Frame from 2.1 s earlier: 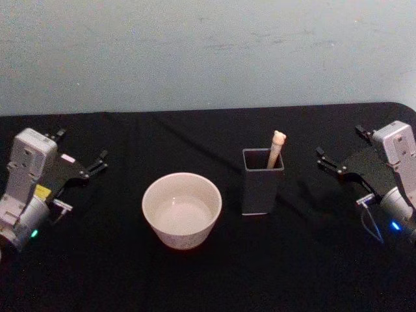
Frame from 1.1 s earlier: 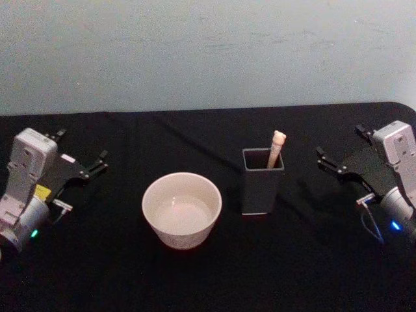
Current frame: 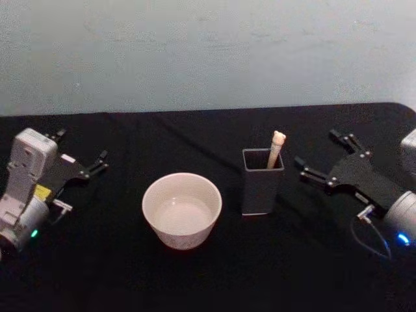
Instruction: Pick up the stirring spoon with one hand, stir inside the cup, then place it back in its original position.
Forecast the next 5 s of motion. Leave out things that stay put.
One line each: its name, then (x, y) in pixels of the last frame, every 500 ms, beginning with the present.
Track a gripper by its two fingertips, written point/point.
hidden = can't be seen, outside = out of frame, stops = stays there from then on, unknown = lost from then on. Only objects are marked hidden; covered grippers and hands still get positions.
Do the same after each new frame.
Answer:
metal spoon with beige handle: (268, 169) (268, 169) (268, 169) (268, 169) (268, 169) (268, 169) (269, 169) (269, 169) (270, 167) (271, 159) (270, 137)
robot's right gripper: (299, 161)/(333, 135) (275, 156)/(305, 132) (268, 150)/(297, 130) (265, 151)/(293, 132) (266, 151)/(293, 131) (266, 151)/(293, 132) (270, 147)/(288, 134) (277, 143)/(283, 139) (277, 143)/(283, 139) (279, 137)/(285, 132) (284, 110)/(291, 106)

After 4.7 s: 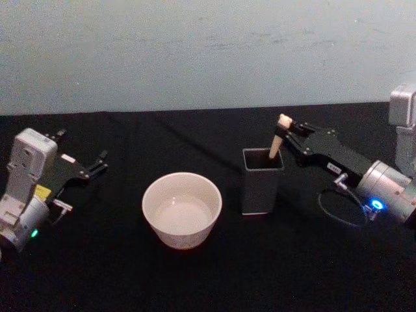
metal spoon with beige handle: (271, 155) (270, 125) (255, 103) (224, 116) (201, 143) (195, 174) (183, 194) (179, 186) (182, 172) (190, 181) (185, 196)
robot's right gripper: (281, 127)/(287, 123) (284, 95)/(291, 91) (269, 73)/(276, 69) (236, 82)/(242, 78) (203, 115)/(208, 109) (196, 146)/(201, 139) (181, 172)/(185, 163) (167, 166)/(172, 159) (177, 144)/(182, 138) (194, 155)/(199, 147) (180, 173)/(184, 165)

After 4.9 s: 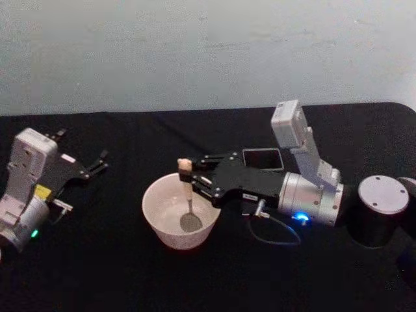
metal spoon with beige handle: (188, 197) (171, 192) (178, 174) (189, 184) (182, 199) (168, 199) (173, 194) (188, 192) (188, 195) (171, 200) (172, 183)
robot's right gripper: (184, 172)/(188, 164) (162, 167)/(167, 160) (171, 146)/(176, 140) (189, 151)/(194, 144) (178, 177)/(183, 169) (157, 176)/(161, 168) (166, 156)/(171, 149) (187, 152)/(192, 145) (187, 174)/(191, 166) (162, 175)/(167, 167) (166, 154)/(172, 148)

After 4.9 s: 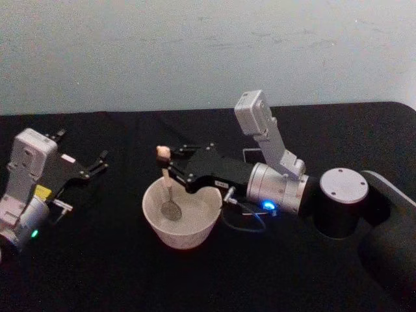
metal spoon with beige handle: (168, 185) (189, 174) (185, 184) (191, 168) (200, 150) (212, 129) (237, 112) (268, 115) (277, 126) (276, 141) (273, 153)
robot's right gripper: (162, 160)/(167, 152) (185, 148)/(190, 142) (185, 157)/(190, 151) (194, 139)/(200, 134) (207, 119)/(214, 116) (222, 97)/(229, 95) (253, 79)/(259, 77) (287, 80)/(294, 78) (299, 92)/(306, 90) (292, 111)/(298, 109) (284, 127)/(290, 125)

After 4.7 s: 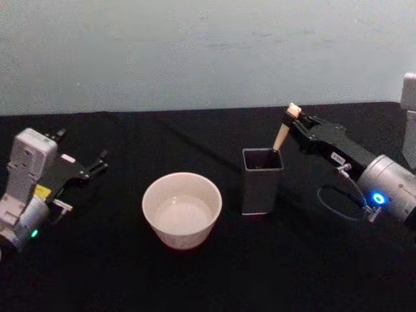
metal spoon with beige handle: (274, 148) (271, 156) (269, 163) (268, 166) (268, 169) stops
robot's right gripper: (289, 117)/(295, 115) (282, 131)/(288, 129) (279, 136)/(286, 134) (280, 137)/(286, 135) (277, 137)/(288, 133) (269, 139)/(294, 131) (270, 128)/(301, 119) (309, 95)/(350, 88) (307, 142)/(346, 138) (308, 140)/(347, 135) (308, 139)/(347, 134)

